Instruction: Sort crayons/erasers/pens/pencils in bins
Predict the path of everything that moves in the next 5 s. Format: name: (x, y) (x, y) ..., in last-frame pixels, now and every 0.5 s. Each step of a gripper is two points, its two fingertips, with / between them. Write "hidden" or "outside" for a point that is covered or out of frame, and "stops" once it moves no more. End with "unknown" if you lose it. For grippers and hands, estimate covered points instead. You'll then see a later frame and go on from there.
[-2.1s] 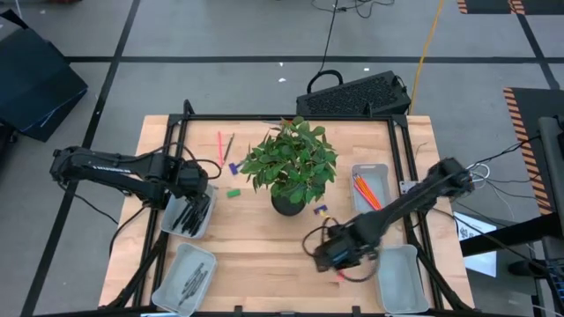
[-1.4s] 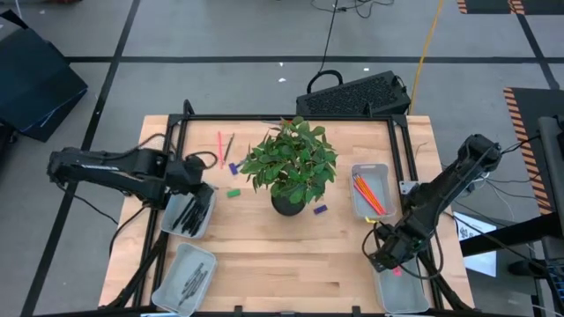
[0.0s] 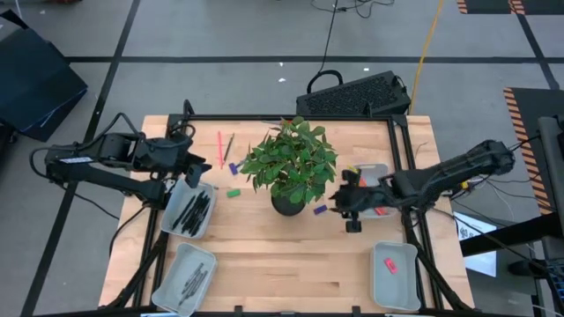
purple eraser: (320, 210) (320, 210) (320, 210) (320, 210) (327, 218) (335, 239) hidden hidden (388, 262) stops
robot's left gripper: (206, 160)/(212, 166) (206, 160)/(212, 166) (206, 160)/(212, 166) (206, 160)/(212, 166) (207, 164)/(212, 171) (208, 167)/(210, 178) stops
robot's right gripper: (329, 207)/(329, 198) (321, 215)/(317, 203) (320, 215)/(317, 204) (324, 213)/(323, 209) (325, 214)/(324, 211) (342, 240)/(341, 236) (395, 283)/(392, 278) (393, 270)/(388, 261) (362, 236)/(361, 225) (326, 199)/(327, 189) (320, 197)/(321, 183)

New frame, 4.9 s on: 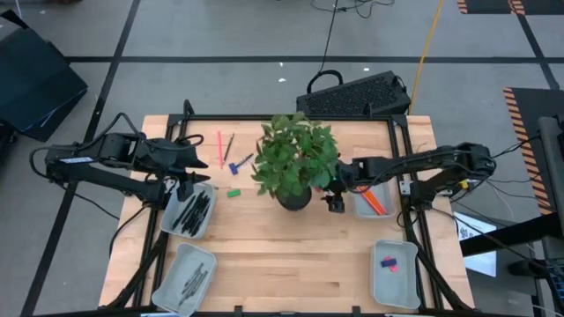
red eraser: (317, 187) (317, 187) hidden hidden hidden (328, 210) (370, 270) hidden (392, 266) stops
robot's right gripper: (321, 197)/(321, 183) (322, 194)/(323, 181) (313, 188)/(317, 176) (316, 189)/(319, 183) (320, 191)/(321, 188) (326, 212)/(325, 208) (370, 273)/(368, 269) (392, 274)/(388, 269) (393, 268)/(385, 257) (345, 177)/(347, 165) (315, 151)/(318, 142)

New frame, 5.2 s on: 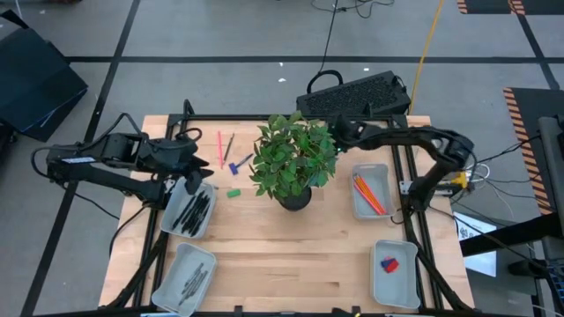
black pen: hidden hidden hidden hidden hidden (312, 68) (299, 66) (289, 69) (286, 75) (285, 76) (278, 79)
robot's left gripper: (209, 164)/(214, 172) (229, 160)/(233, 169) (220, 130)/(225, 138) (205, 116)/(213, 122) (201, 112)/(208, 119) (207, 102)/(212, 108) (236, 69)/(239, 79) (268, 62)/(270, 81) (287, 66)/(287, 83) (291, 76)/(291, 81) (288, 78)/(288, 80)
robot's right gripper: (310, 157)/(313, 149) (305, 171)/(306, 162) (303, 168)/(305, 164) (305, 167)/(305, 165) (307, 148)/(308, 146) (326, 100)/(327, 99) (303, 83)/(304, 81) (299, 88)/(299, 86) (296, 92)/(296, 90) (295, 91)/(295, 89) (296, 95)/(298, 84)

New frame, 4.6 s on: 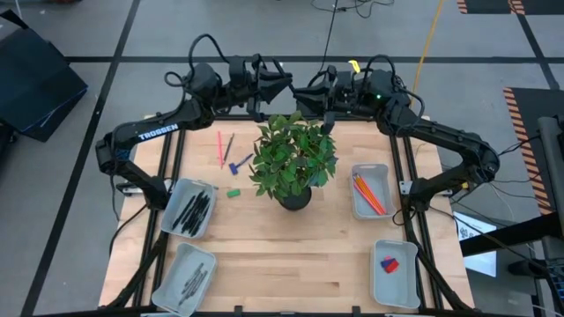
black pen: (285, 77) (277, 79) (229, 128) (195, 205) (187, 215) stops
robot's left gripper: (292, 78)/(292, 80) (281, 75)/(282, 78) (234, 127)/(235, 129) (198, 193)/(199, 194) (188, 211)/(190, 211) (187, 209)/(192, 210) (195, 197)/(205, 201) (215, 168)/(222, 175) (214, 176)/(219, 188) (210, 180)/(213, 190) (214, 183)/(215, 184)
robot's right gripper: (295, 91)/(295, 89) (301, 93)/(303, 79) (311, 89)/(317, 75) (333, 85)/(342, 72) (352, 124)/(356, 109) (348, 132)/(351, 117) (342, 134)/(345, 118) stops

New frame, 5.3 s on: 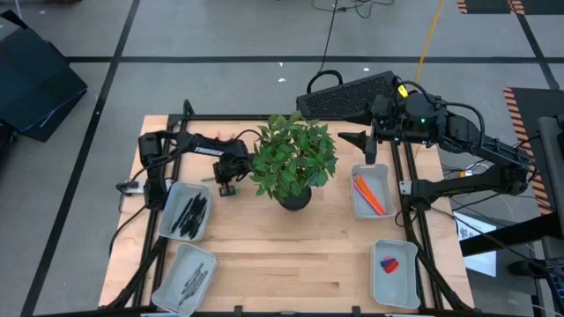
gray crayon: (211, 179) (209, 174) hidden hidden (288, 96) (295, 98) (307, 96) (322, 117) (317, 174) (307, 214) (298, 219)
robot's left gripper: (216, 176)/(216, 178) (214, 171)/(214, 173) (219, 144)/(220, 145) (244, 72)/(245, 73) (290, 95)/(290, 97) (294, 95)/(294, 97) (291, 94)/(293, 102) (237, 103)/(237, 121) (266, 151)/(262, 175) (305, 208)/(300, 235) (304, 216)/(301, 234)
robot's right gripper: (338, 133)/(342, 119) (338, 133)/(342, 119) (339, 114)/(345, 100) (318, 97)/(323, 81) (296, 114)/(298, 97) (297, 106)/(299, 100) (300, 103)/(300, 102) (333, 100)/(333, 98) (334, 177)/(333, 175) (305, 220)/(305, 218) (299, 222)/(298, 219)

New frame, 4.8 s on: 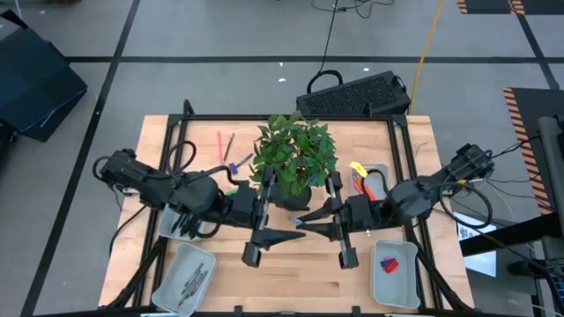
gray crayon: (297, 221) (300, 217) (300, 215) (288, 215) hidden hidden hidden (187, 276) stops
robot's left gripper: (309, 209)/(305, 234) (304, 219)/(303, 224) (305, 214)/(305, 218) (293, 219)/(293, 221) (229, 260)/(229, 262) (193, 278)/(193, 279) (187, 274)/(188, 276) (176, 273)/(182, 284) (223, 183)/(231, 189) (248, 123)/(257, 125) (276, 121)/(286, 122)
robot's right gripper: (297, 223)/(296, 220) (299, 220)/(299, 218) (299, 219)/(299, 216) (301, 226)/(300, 206) (301, 222)/(300, 200) (301, 217)/(300, 195) (301, 218)/(300, 197) (302, 197)/(303, 174) (325, 133)/(329, 114) (336, 99)/(345, 83) (336, 81)/(346, 70)

